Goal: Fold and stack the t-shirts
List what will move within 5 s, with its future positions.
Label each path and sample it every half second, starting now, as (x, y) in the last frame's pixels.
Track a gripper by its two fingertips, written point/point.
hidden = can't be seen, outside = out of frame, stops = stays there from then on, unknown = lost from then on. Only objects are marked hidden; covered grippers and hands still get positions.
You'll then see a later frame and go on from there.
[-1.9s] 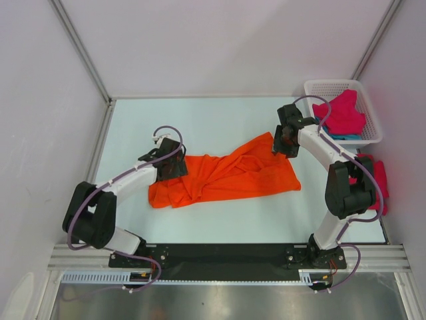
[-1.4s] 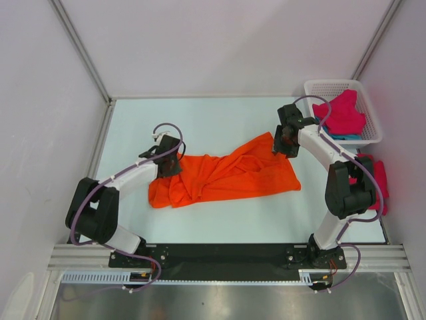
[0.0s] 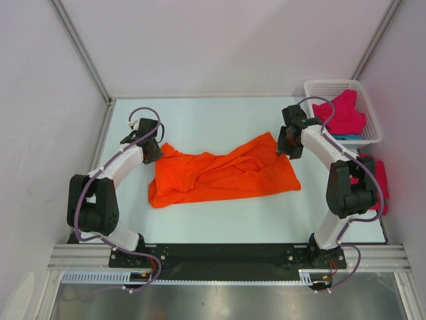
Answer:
orange t-shirt: (223, 174) (223, 174) (223, 174) (223, 174) (223, 174) (223, 174) (221, 176) (219, 177) stops
robot's left gripper: (154, 159)/(154, 159) (149, 156)/(166, 148) (153, 170)/(170, 163) (153, 174)/(170, 167) (153, 175)/(170, 168) (154, 176)/(171, 170) (155, 178)/(171, 171) (155, 177)/(171, 171) (154, 177)/(170, 171) stops
robot's right gripper: (280, 155)/(290, 158) (274, 139)/(284, 142) (266, 136)/(276, 138) (266, 134)/(275, 136) (270, 137)/(270, 137) (277, 133)/(277, 133) (278, 147)/(278, 147) (286, 162)/(286, 162) (292, 175)/(292, 175) (296, 179)/(296, 179) (292, 183)/(301, 185)

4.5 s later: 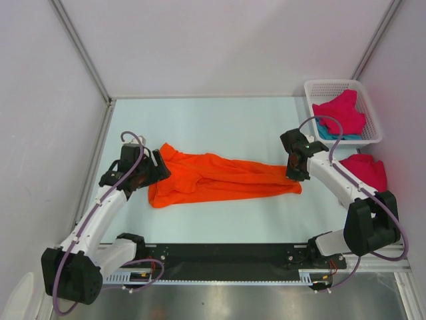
robot's left gripper: (153, 179)/(169, 173) (152, 180)/(168, 174) (152, 185)/(168, 178) (153, 190)/(167, 184) (159, 186)/(159, 186) (150, 184)/(150, 184) stops
robot's right gripper: (296, 180)/(296, 180) (292, 183)/(301, 185) (285, 175)/(294, 176) (284, 174)/(293, 175) (283, 175)/(292, 176) (279, 176)/(288, 177) (289, 168)/(300, 169) (288, 169)/(298, 171) (291, 169)/(291, 169) (293, 152)/(293, 152) (294, 154)/(294, 154)

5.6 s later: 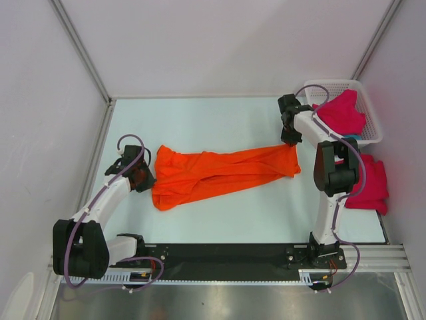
robot's left gripper: (151, 186)/(151, 186) (151, 186)/(151, 186) (151, 186)/(151, 186) (151, 186)/(151, 186) (152, 186)/(152, 186) (152, 186)/(152, 186) (151, 186)/(151, 186) (151, 186)/(151, 186) (152, 186)/(153, 186) (153, 188)/(166, 180) (153, 194)/(164, 187)
robot's right gripper: (293, 145)/(293, 145) (289, 143)/(296, 145) (289, 157)/(296, 158) (287, 150)/(294, 151) (285, 158)/(293, 159) (284, 160)/(291, 161) (290, 150)/(290, 150) (290, 141)/(290, 141) (286, 146)/(295, 147) (280, 151)/(289, 152) (280, 147)/(289, 148)

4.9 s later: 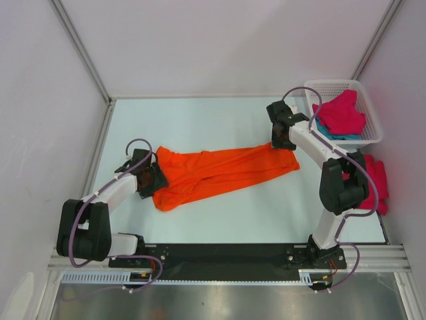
orange t-shirt: (220, 173) (222, 171) (203, 158) (194, 152) (194, 152) (193, 152) (193, 152) (193, 152) (193, 153) (190, 160) (188, 177)
robot's left gripper: (152, 194)/(166, 186) (162, 187)/(162, 187) (148, 156)/(148, 156) (140, 139)/(147, 132) (147, 125)/(157, 117) (211, 170)/(224, 167) (213, 188)/(226, 177) (229, 180)/(239, 165) (238, 176)/(238, 176) (226, 193)/(226, 193) (198, 218)/(208, 207)
robot's right gripper: (280, 148)/(289, 149) (281, 146)/(290, 146) (284, 143)/(294, 144) (279, 145)/(290, 146) (277, 149)/(287, 150) (269, 153)/(281, 154) (274, 152)/(287, 154) (278, 152)/(292, 154) (283, 153)/(297, 154) (281, 151)/(295, 153) (262, 151)/(275, 153)

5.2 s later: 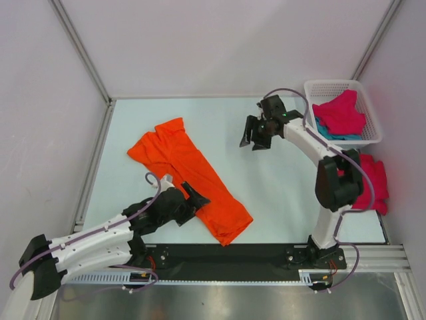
orange t-shirt: (188, 177) (188, 177) (189, 177) (199, 169) (210, 160) (214, 157) (214, 157) (214, 157) (214, 157) (213, 156) (209, 153)
robot's left gripper: (195, 213)/(208, 201) (183, 218)/(198, 206) (178, 216)/(195, 204) (176, 217)/(193, 205) (178, 216)/(196, 205) (191, 215)/(209, 206) (203, 214)/(221, 207) (207, 212)/(224, 205) (214, 209)/(226, 203) (213, 211)/(213, 211) (205, 210)/(205, 210)
robot's right gripper: (241, 146)/(252, 149) (207, 145)/(213, 150) (183, 150)/(189, 156) (199, 147)/(199, 147) (226, 131)/(230, 134) (236, 137)/(243, 140) (243, 171)/(251, 174) (243, 192)/(251, 194) (242, 204)/(251, 205) (239, 211)/(239, 211) (236, 213)/(236, 213)

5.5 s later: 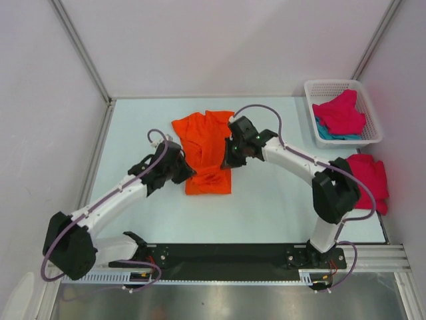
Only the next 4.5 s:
robot's left gripper: (194, 173)/(194, 173) (186, 175)/(202, 167) (174, 173)/(191, 165) (167, 178)/(183, 169) (165, 181)/(182, 171) (162, 182)/(179, 172) stops
robot's right gripper: (223, 167)/(223, 167) (223, 164)/(231, 164) (216, 172)/(225, 172) (206, 175)/(214, 174) (208, 162)/(216, 161) (205, 156)/(213, 155) (212, 156)/(219, 155) (213, 155)/(220, 154) (208, 160)/(216, 159) (216, 154)/(216, 154)

